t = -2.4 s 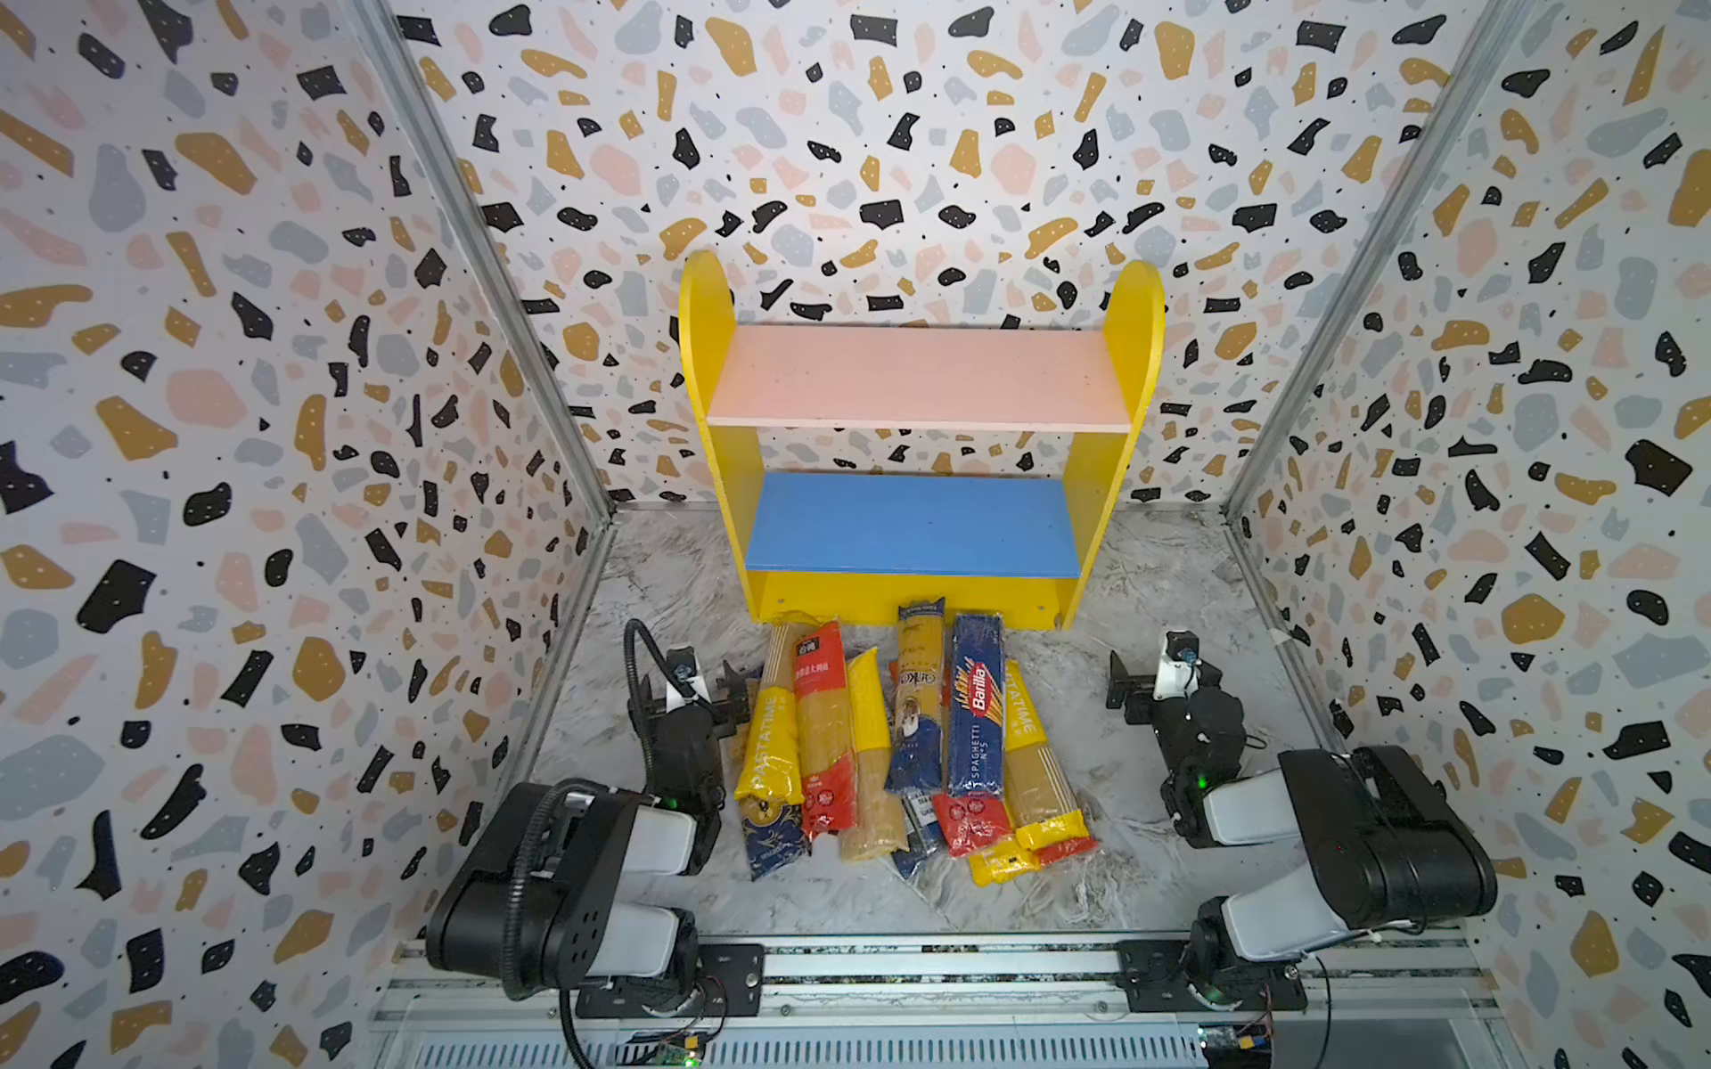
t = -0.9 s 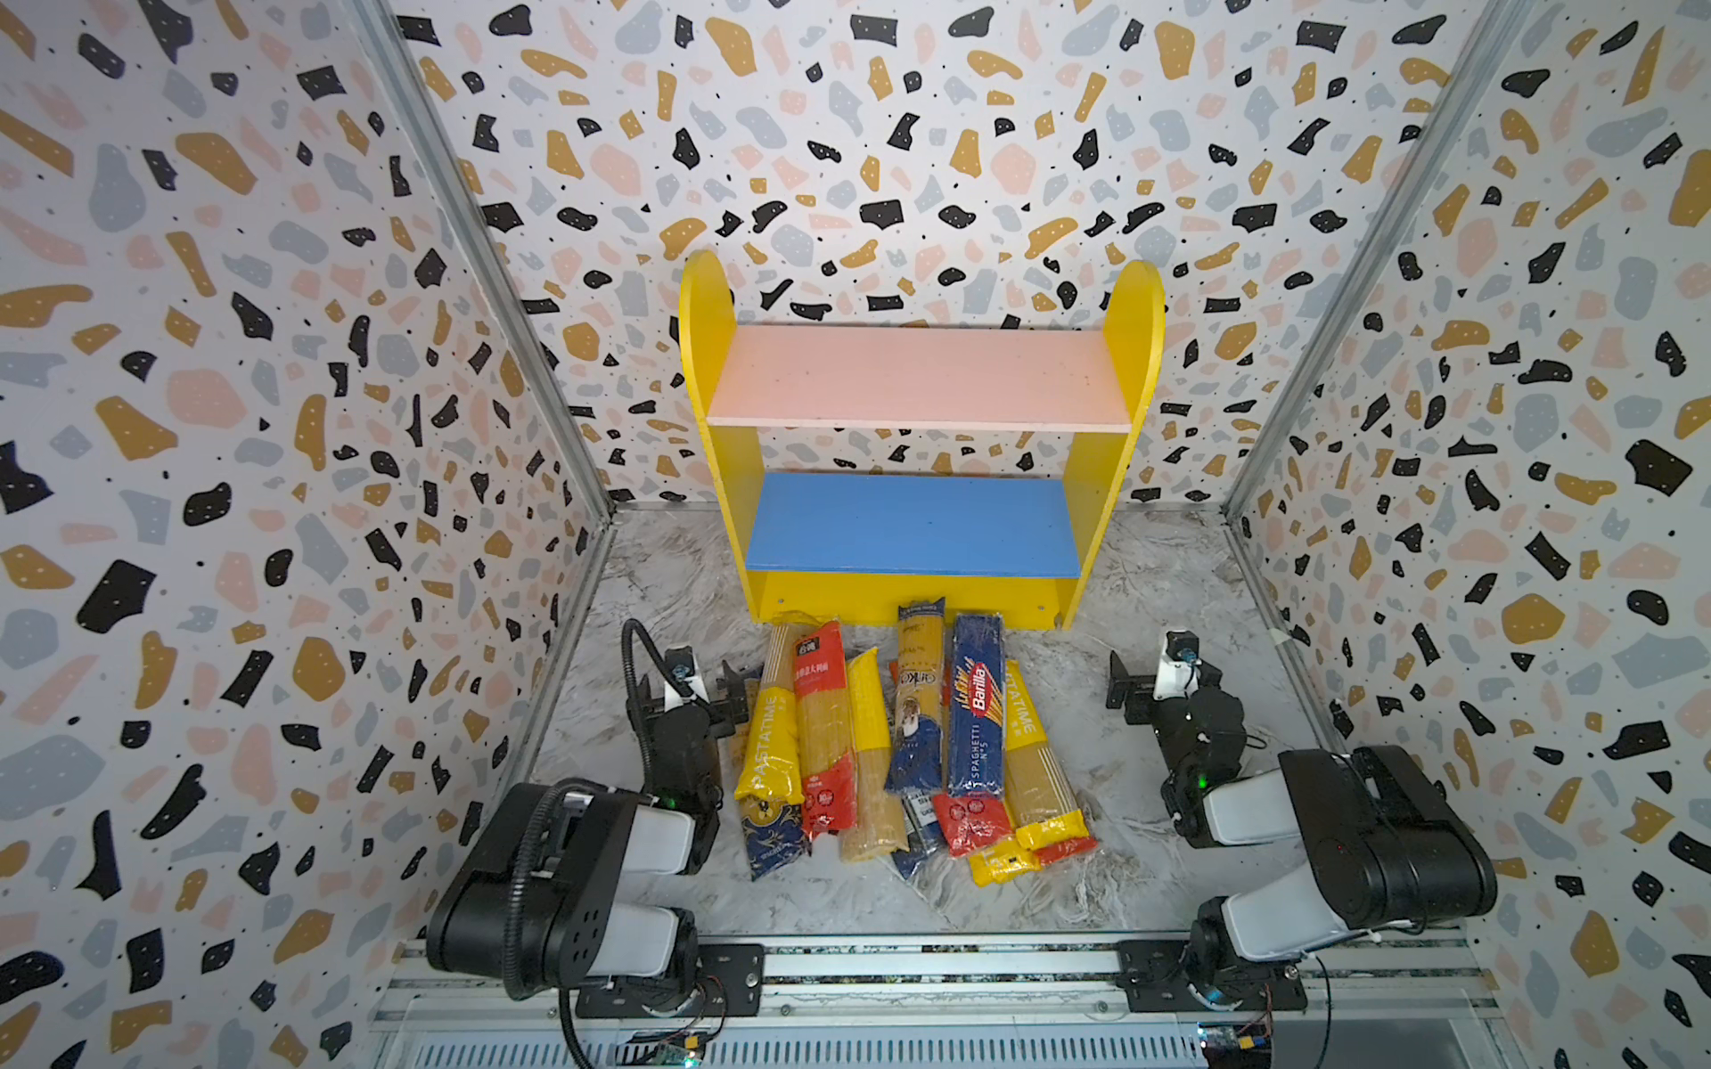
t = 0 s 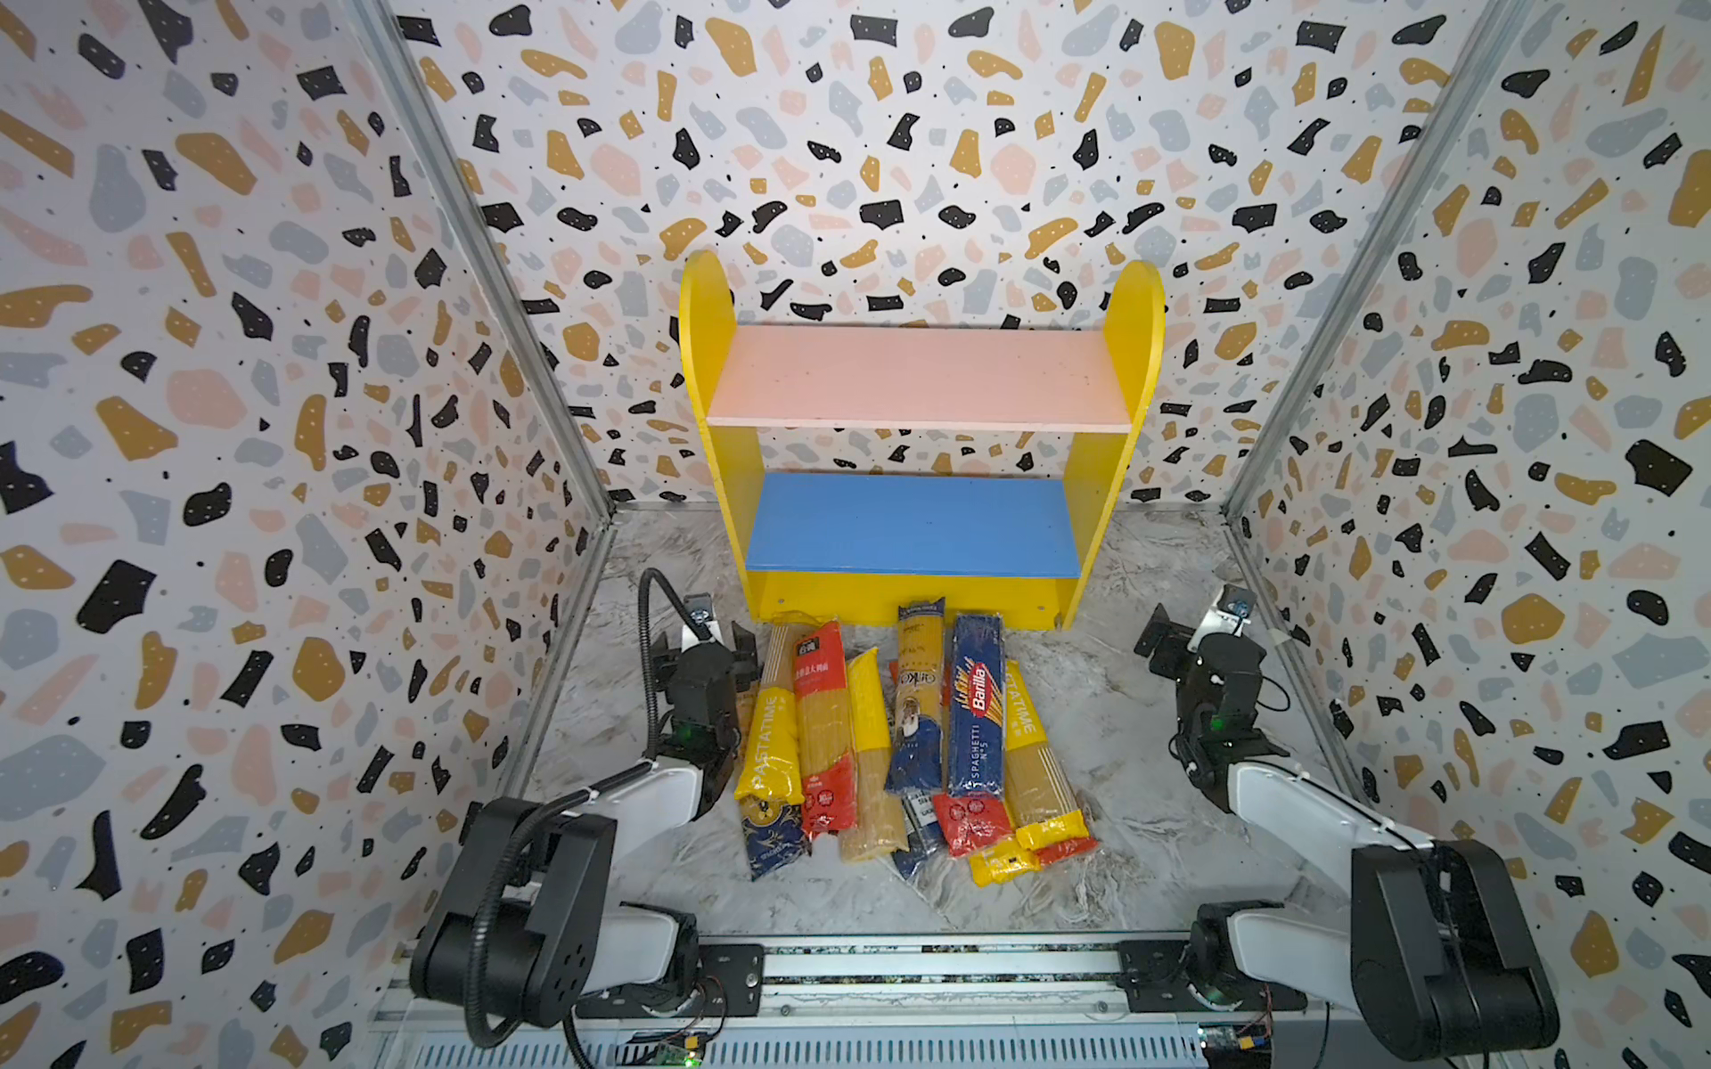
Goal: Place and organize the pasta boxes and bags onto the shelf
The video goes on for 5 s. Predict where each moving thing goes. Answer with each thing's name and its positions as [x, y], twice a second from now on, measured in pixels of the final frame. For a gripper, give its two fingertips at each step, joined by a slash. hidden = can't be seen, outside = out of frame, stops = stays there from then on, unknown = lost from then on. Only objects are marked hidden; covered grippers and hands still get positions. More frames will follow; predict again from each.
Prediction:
robot's left gripper: [668, 636]/[732, 627] [724, 641]/[789, 632] [824, 712]/[887, 712] [887, 722]/[945, 727] [906, 717]/[963, 723] [893, 718]/[948, 720] [889, 722]/[942, 723] [876, 733]/[930, 734] [887, 730]/[939, 732] [904, 731]/[956, 735] [904, 738]/[955, 735]
robot's right gripper: [1159, 602]/[1225, 624] [1100, 617]/[1165, 639] [1079, 650]/[1148, 665] stops

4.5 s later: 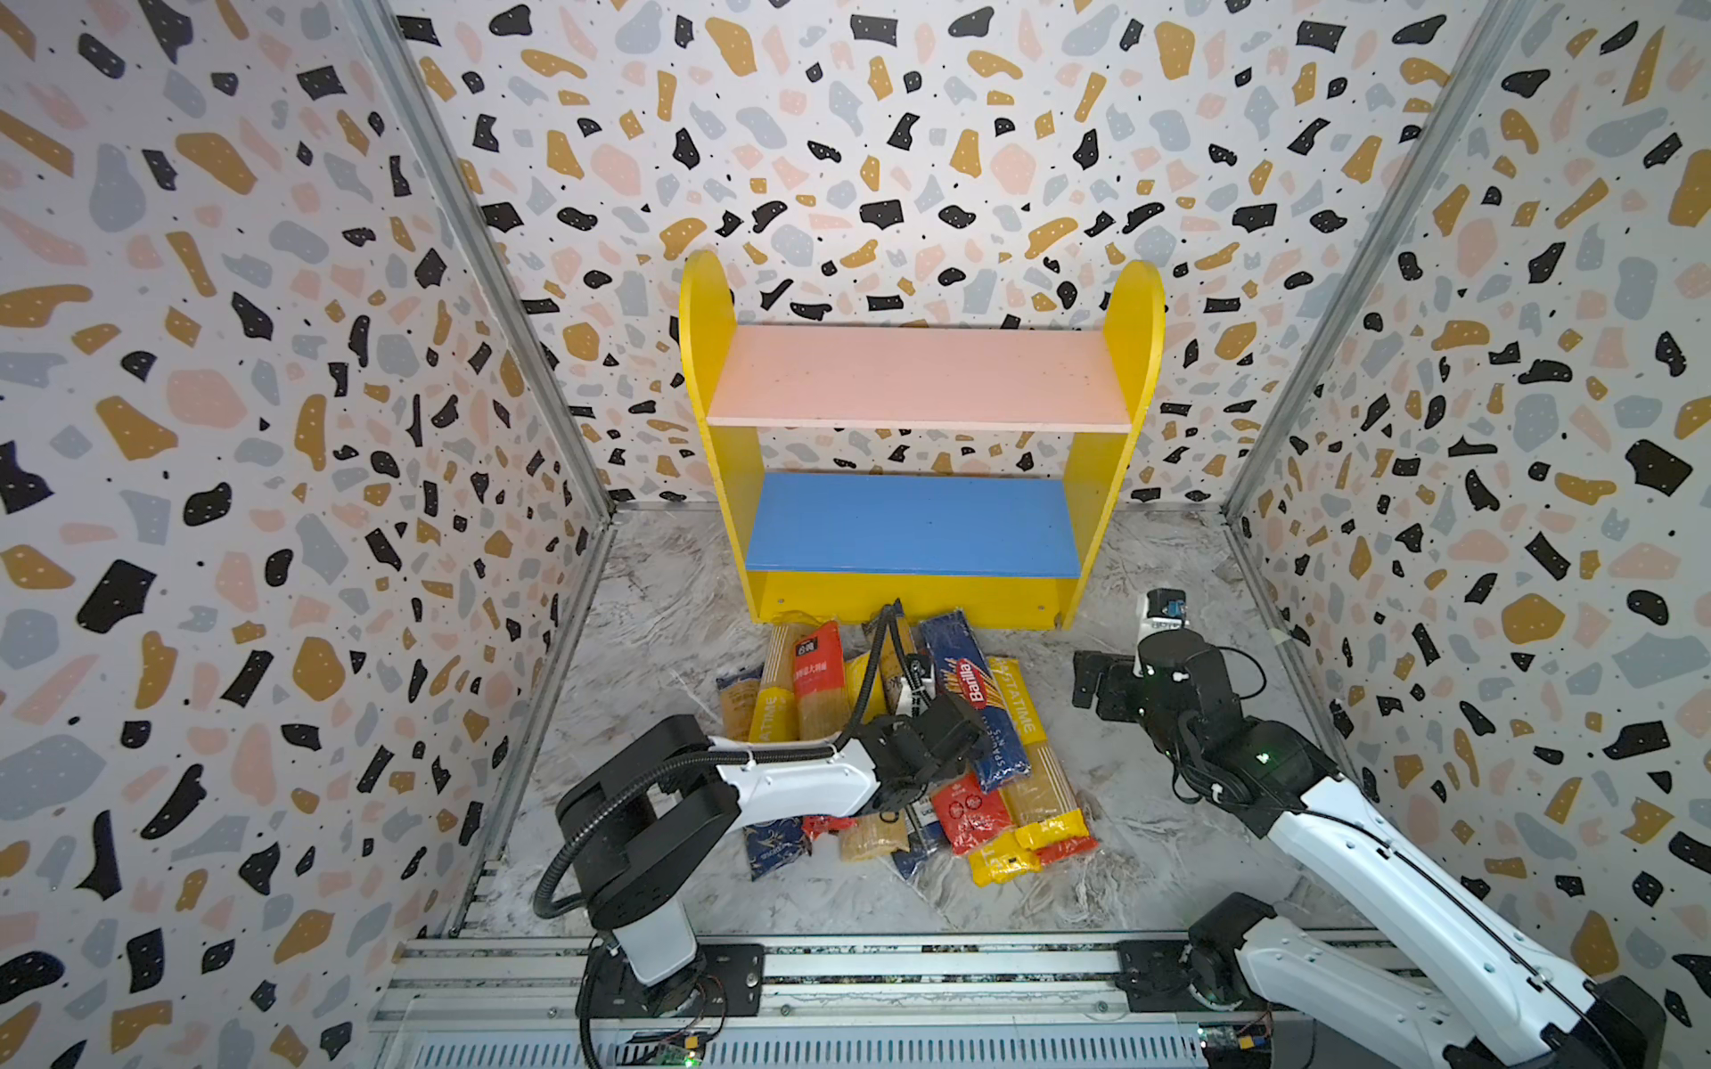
blue and yellow spaghetti bag: [906, 695] [911, 695] [919, 695] [924, 695] [913, 696] [885, 626] [830, 570] [819, 538] [807, 502] [775, 494] [773, 494]
robot's left gripper: [904, 731]/[956, 735] [904, 738]/[955, 736] [927, 735]/[952, 732] [918, 746]/[936, 747] [896, 748]/[916, 752] [873, 677]/[893, 681] [817, 608]/[838, 612] [802, 577]/[820, 581] [802, 544]/[819, 548] [773, 534]/[791, 538] [765, 531]/[787, 536]
robot's right gripper: [1075, 652]/[1145, 660] [1084, 649]/[1154, 659] [1073, 656]/[1141, 662] [1046, 676]/[1107, 671] [1045, 676]/[1106, 671] [1032, 676]/[1091, 666] [1012, 664]/[1071, 652] [990, 648]/[1047, 632] [971, 634]/[1028, 616] [965, 623]/[1024, 604] [963, 624]/[1021, 605]

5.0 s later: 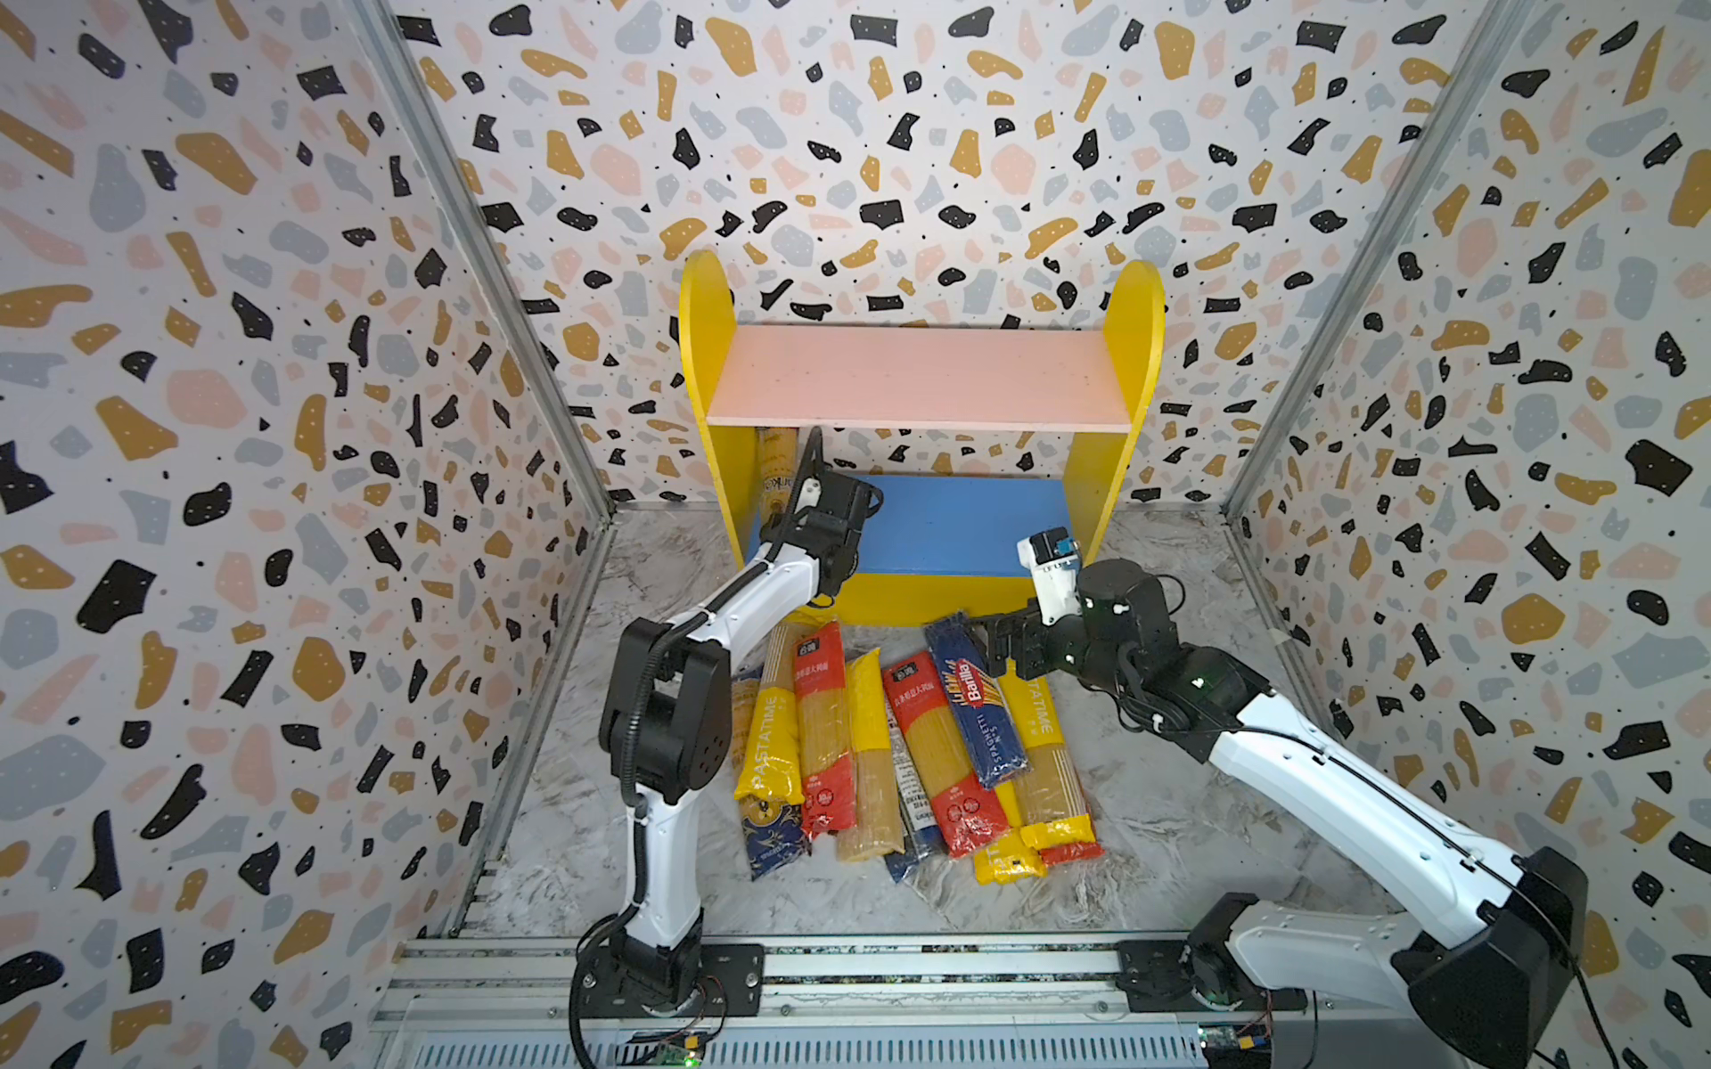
robot's left gripper: [765, 531]/[787, 536] [746, 526]/[791, 534] [772, 551]/[823, 557] [814, 612]/[872, 616] [828, 710]/[884, 714] [830, 729]/[888, 730] [793, 721]/[864, 719] [771, 712]/[844, 707] [751, 704]/[825, 695] [742, 702]/[817, 692] [737, 700]/[813, 691]
robot's right gripper: [963, 624]/[1021, 605] [957, 625]/[1016, 607] [961, 632]/[1021, 614] [998, 674]/[1060, 659] [1007, 727]/[1072, 716] [1000, 760]/[1067, 749] [970, 769]/[1036, 752] [963, 757]/[1028, 740] [955, 744]/[1010, 728] [965, 729]/[999, 721] [969, 734]/[995, 731]

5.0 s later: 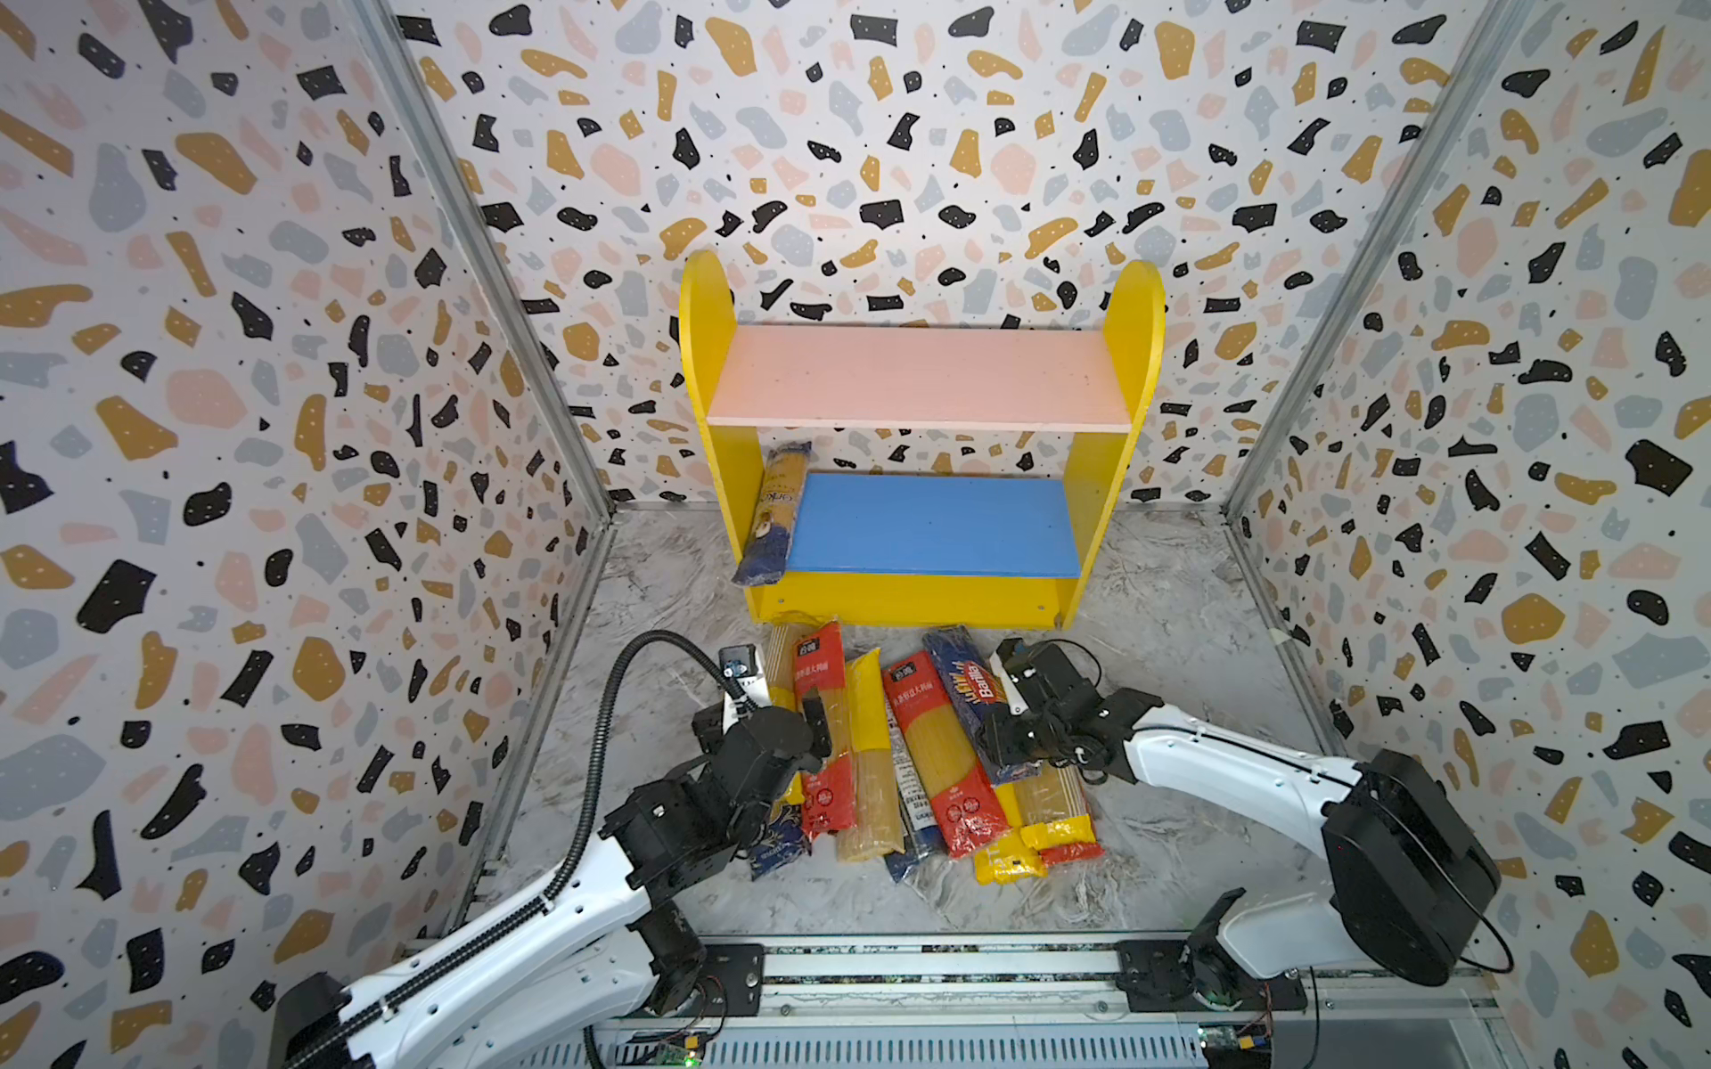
blue Barilla pasta pack: [981, 703] [979, 706] [965, 723] [962, 729] [965, 732] [970, 735] [979, 706] [994, 625] [996, 569] [1001, 538] [1002, 519]
robot's left gripper: [737, 700]/[813, 691] [737, 695]/[813, 685] [740, 686]/[816, 677] [746, 677]/[823, 668] [746, 676]/[822, 668] [734, 681]/[811, 671] [727, 683]/[805, 672] [733, 659]/[816, 649] [759, 633]/[843, 632] [754, 620]/[838, 620] [742, 619]/[825, 619]
robot's right gripper: [969, 734]/[995, 731] [974, 731]/[997, 728] [981, 705]/[1001, 704] [952, 728]/[995, 717] [940, 768]/[987, 749] [948, 757]/[972, 748] [963, 754]/[982, 749] [976, 692]/[993, 689] [979, 583]/[999, 581] [989, 567]/[1010, 565] [987, 539]/[1009, 537]

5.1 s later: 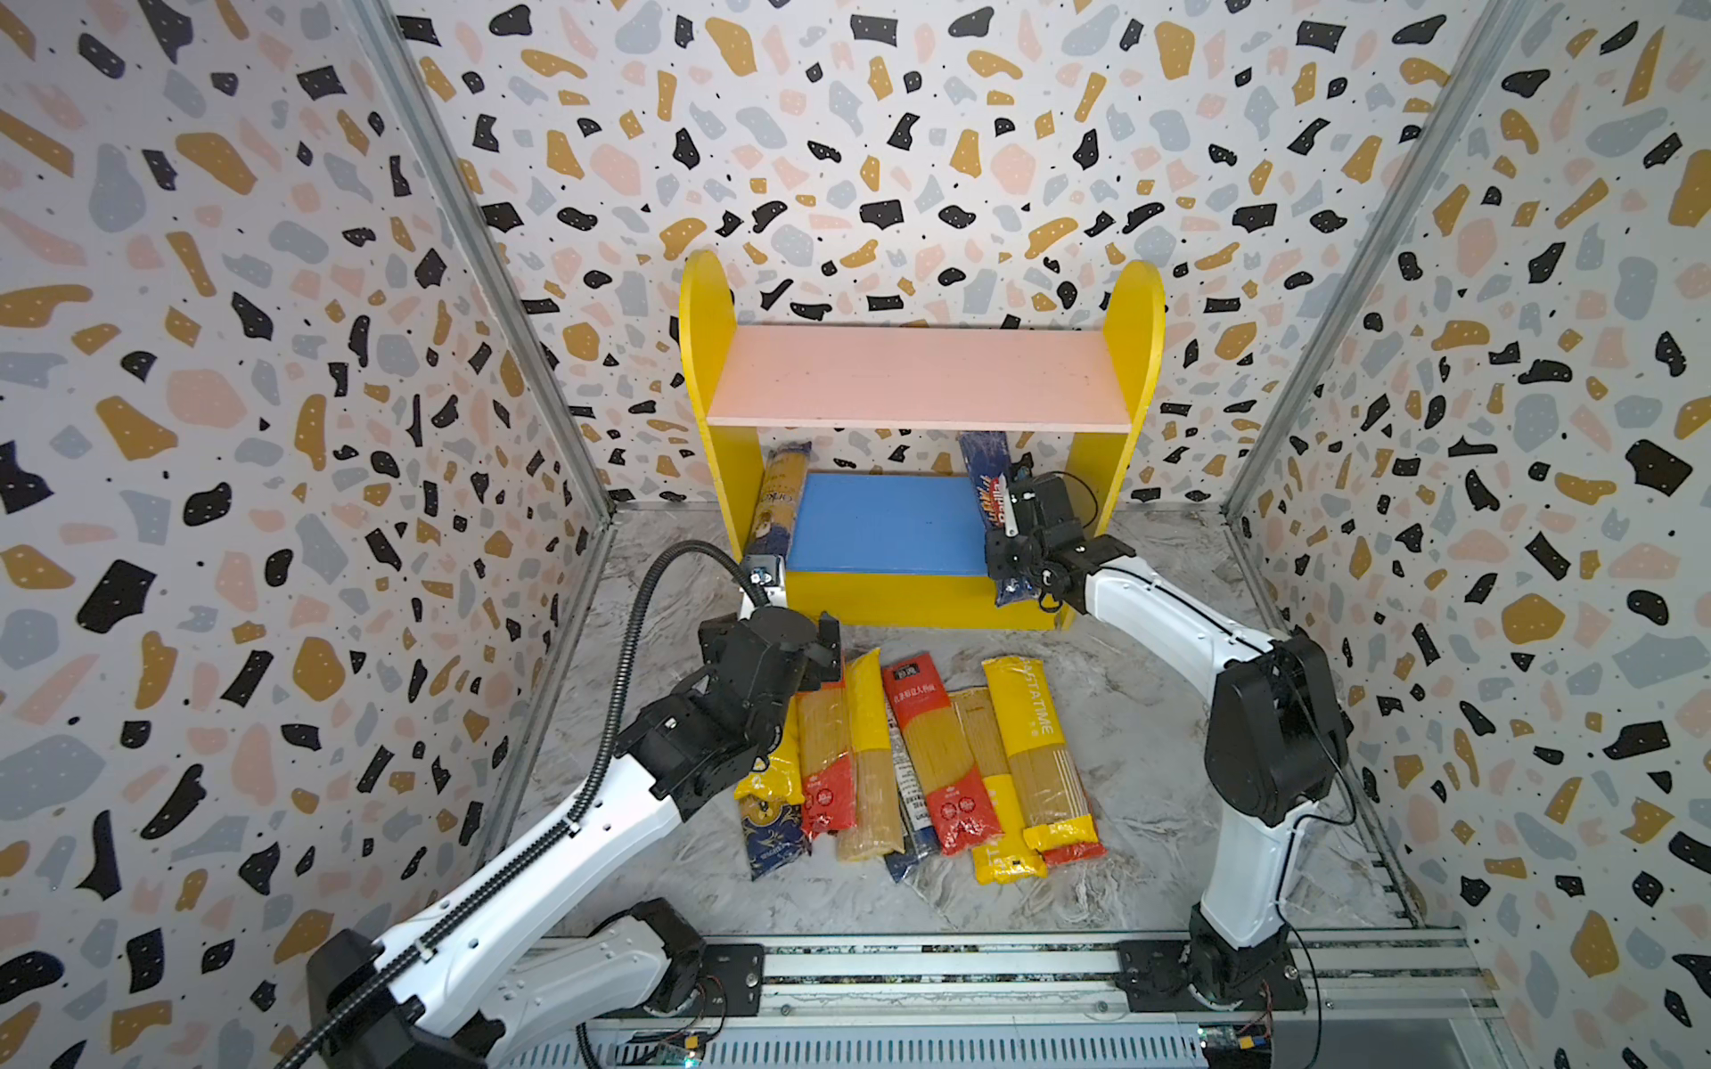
blue Barilla pasta pack: [1002, 516] [1024, 513] [1027, 518] stops
robot's left gripper: [739, 618]/[822, 618] [734, 618]/[817, 617] [732, 621]/[816, 619] [722, 630]/[806, 626] [713, 630]/[799, 626] [716, 630]/[800, 627] [717, 632]/[801, 627] [730, 722]/[800, 710] [775, 776]/[839, 766] [798, 771]/[860, 762] [808, 767]/[867, 758]
robot's right gripper: [988, 534]/[1011, 532] [1003, 516]/[1046, 515] [1002, 514]/[1057, 514] [951, 523]/[1002, 518] [934, 513]/[983, 511] [956, 504]/[1005, 504] [940, 530]/[990, 526] [931, 622]/[986, 606] [976, 688]/[1032, 669] [981, 696]/[1037, 677] [989, 688]/[1045, 671]

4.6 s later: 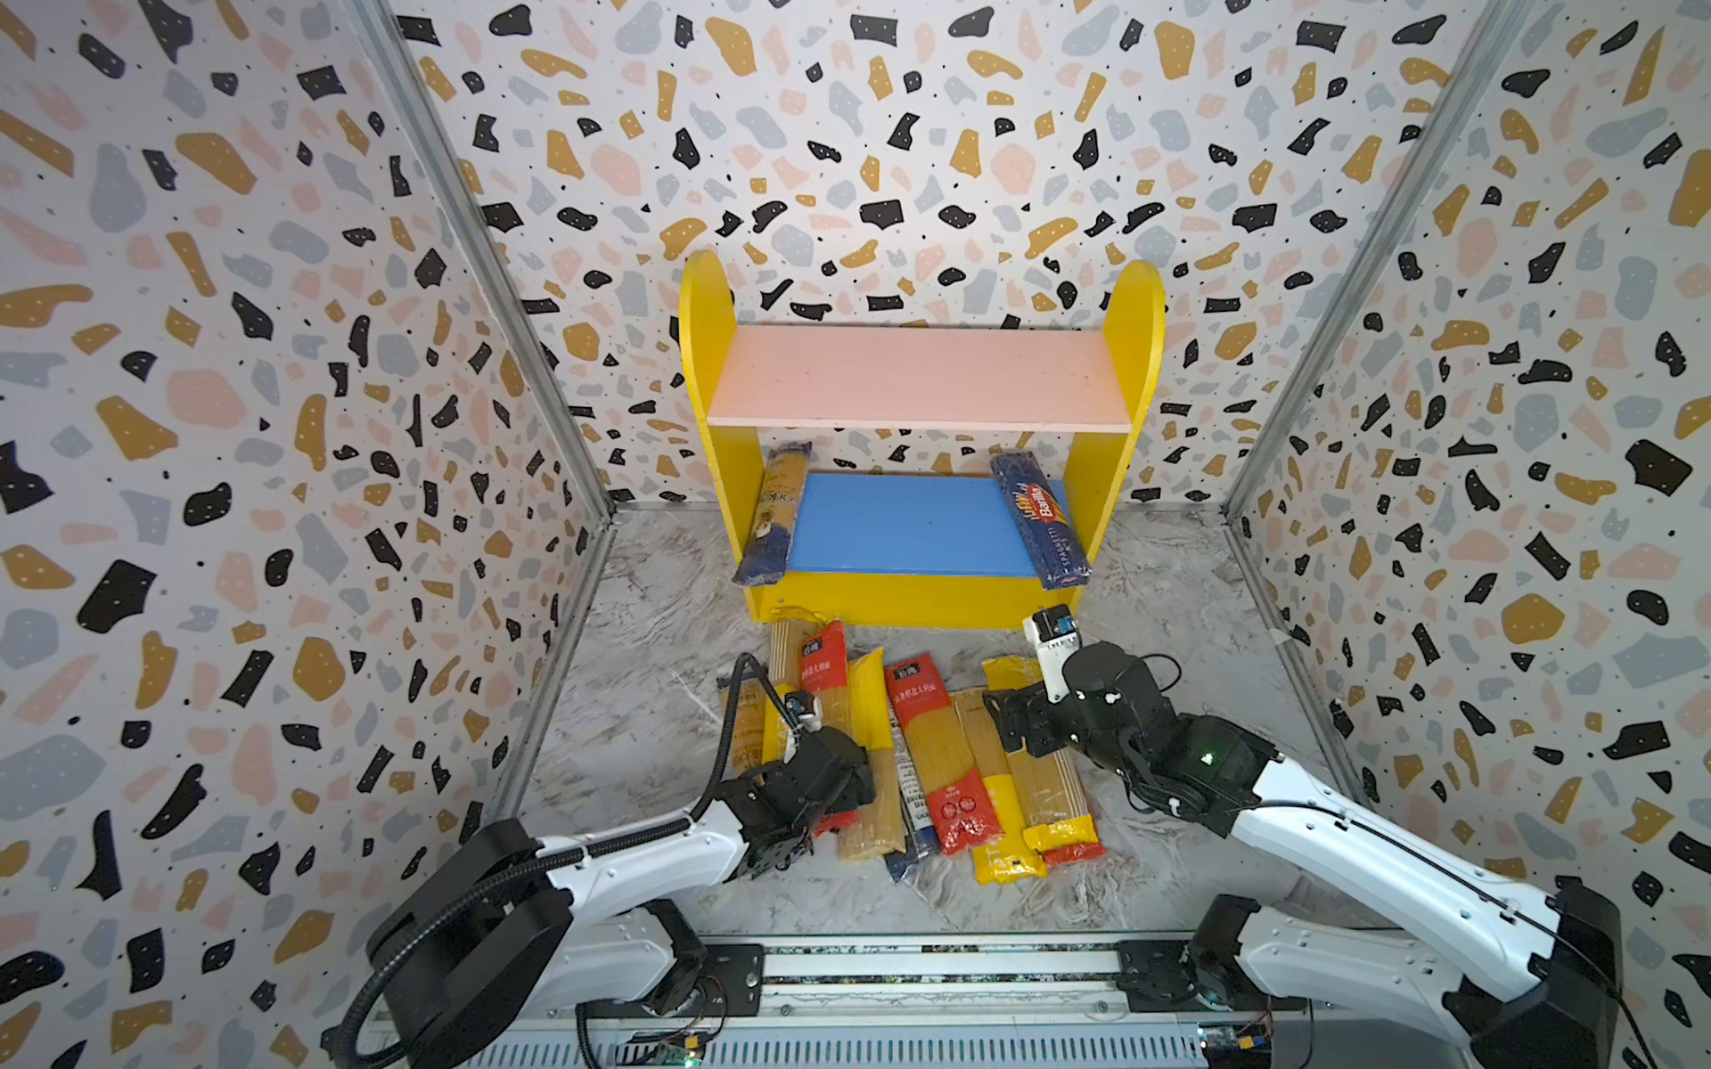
red spaghetti bag: [829, 727] [831, 726] [833, 725] [835, 720] [833, 718] [831, 716] [855, 743] stops
robot's left gripper: [803, 770]/[864, 761] [813, 767]/[867, 760] [824, 763]/[875, 759] [848, 756]/[869, 753] [827, 768]/[846, 767] [824, 759]/[841, 761] [849, 765]/[885, 770] [846, 758]/[892, 761] [844, 763]/[896, 766] stops

